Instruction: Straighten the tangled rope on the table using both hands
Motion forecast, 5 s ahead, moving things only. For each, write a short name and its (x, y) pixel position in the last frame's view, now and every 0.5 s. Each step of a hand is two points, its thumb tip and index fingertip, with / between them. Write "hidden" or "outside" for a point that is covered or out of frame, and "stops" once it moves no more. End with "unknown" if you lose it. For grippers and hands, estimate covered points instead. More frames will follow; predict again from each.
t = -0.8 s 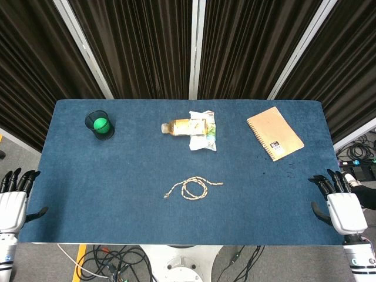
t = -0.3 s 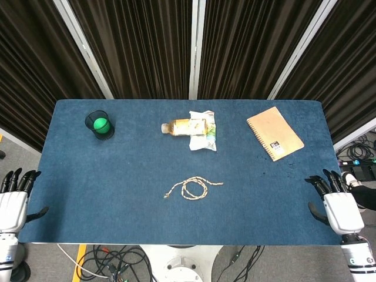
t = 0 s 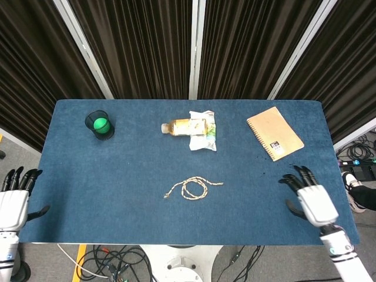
beige twisted rope: (193, 187) (193, 187) (193, 187) (193, 187) (194, 186) (197, 184) (200, 183) (201, 182) (203, 182) stops
left robot hand: (49, 206)/(42, 170) (49, 205)/(42, 169) (49, 204)/(42, 168) (48, 204)/(41, 168) (73, 197)/(74, 163) (113, 194)/(121, 166) (151, 198)/(159, 177) (166, 196)/(171, 177) (176, 193)/(178, 176) (174, 189)/(173, 178) (172, 186)/(172, 179)
right robot hand: (287, 200)/(278, 181) (243, 191)/(235, 177) (222, 187)/(215, 178) (216, 185)/(211, 180) (220, 179)/(216, 174) (230, 173)/(227, 169) (241, 170)/(238, 166) (244, 170)/(241, 166) (246, 170)/(243, 166) stops

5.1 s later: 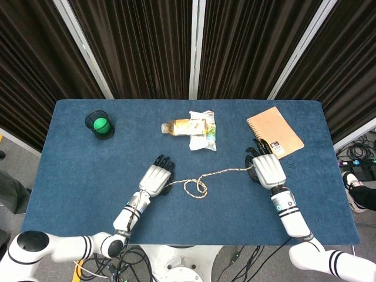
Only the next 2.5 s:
beige twisted rope: (204, 181) (205, 181) (207, 177) (204, 178) (198, 181) (197, 180)
left robot hand: (171, 186)/(172, 179) (161, 183)/(163, 176) (132, 175)/(134, 168) (110, 175)/(110, 168) (111, 178)/(110, 172) (100, 183)/(103, 156)
right robot hand: (248, 170)/(247, 166) (259, 169)/(256, 165) (284, 173)/(283, 168) (297, 179)/(296, 175) (284, 186)/(283, 181) (294, 183)/(294, 158)

